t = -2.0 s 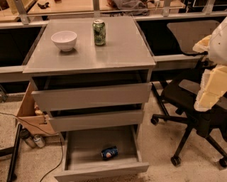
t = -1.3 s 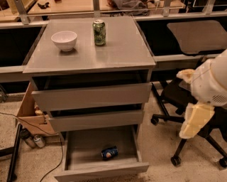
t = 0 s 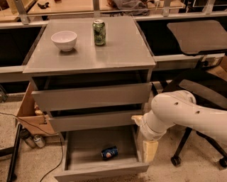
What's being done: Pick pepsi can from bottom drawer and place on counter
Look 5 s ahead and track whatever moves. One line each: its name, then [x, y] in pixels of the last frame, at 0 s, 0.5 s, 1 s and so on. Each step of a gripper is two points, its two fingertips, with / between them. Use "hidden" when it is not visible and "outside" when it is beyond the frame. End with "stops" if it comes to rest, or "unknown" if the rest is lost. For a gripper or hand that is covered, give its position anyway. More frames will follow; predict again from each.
robot gripper: [132, 118]/[148, 162] [127, 121]/[143, 162] [123, 124]/[137, 162] [119, 127]/[130, 163] [116, 131]/[123, 164] [115, 131]/[123, 164] [114, 132]/[121, 163] [114, 132]/[119, 162] [113, 132]/[118, 159] [113, 132]/[117, 158] [112, 133]/[114, 159]

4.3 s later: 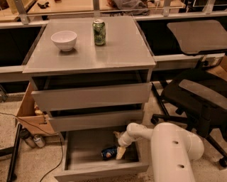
blue pepsi can: [110, 153] [110, 153] [110, 153] [109, 151] [109, 150] [109, 149] [110, 149] [112, 149] [115, 151] [118, 150] [121, 144]
robot gripper: [113, 132]/[118, 159] [113, 132]/[115, 158] [110, 134]/[112, 159] [108, 139]/[110, 157] [106, 144]/[108, 155] [106, 144]/[108, 155] [107, 144]/[108, 155] [109, 143]/[111, 155] [111, 145]/[113, 158] [115, 144]/[118, 157] [118, 137]/[121, 151]

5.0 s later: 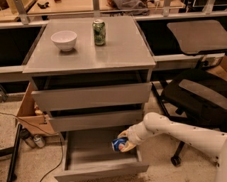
blue pepsi can: [121, 144] [128, 132] [133, 120] [134, 122] [136, 123] [136, 111] [134, 97] [135, 73] [137, 51] [137, 34] [132, 34]
robot gripper: [118, 137]/[121, 151] [124, 124]/[128, 139] [129, 112]/[132, 128] [130, 114]/[134, 130] [132, 114]/[136, 132] [131, 101]/[137, 121] [129, 86]/[135, 107] [130, 61]/[136, 83] [133, 39]/[139, 62] [133, 21]/[138, 45] [126, 23]/[132, 45]

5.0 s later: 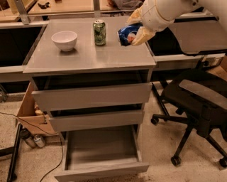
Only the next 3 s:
blue pepsi can: [132, 34] [117, 33] [109, 33] [107, 38] [106, 42] [105, 42] [106, 48]
robot gripper: [126, 23]/[132, 45] [112, 21]/[119, 42] [104, 23]/[110, 42] [102, 29]/[108, 47] [101, 33]/[106, 51] [100, 34]/[105, 51] [100, 32]/[105, 54]

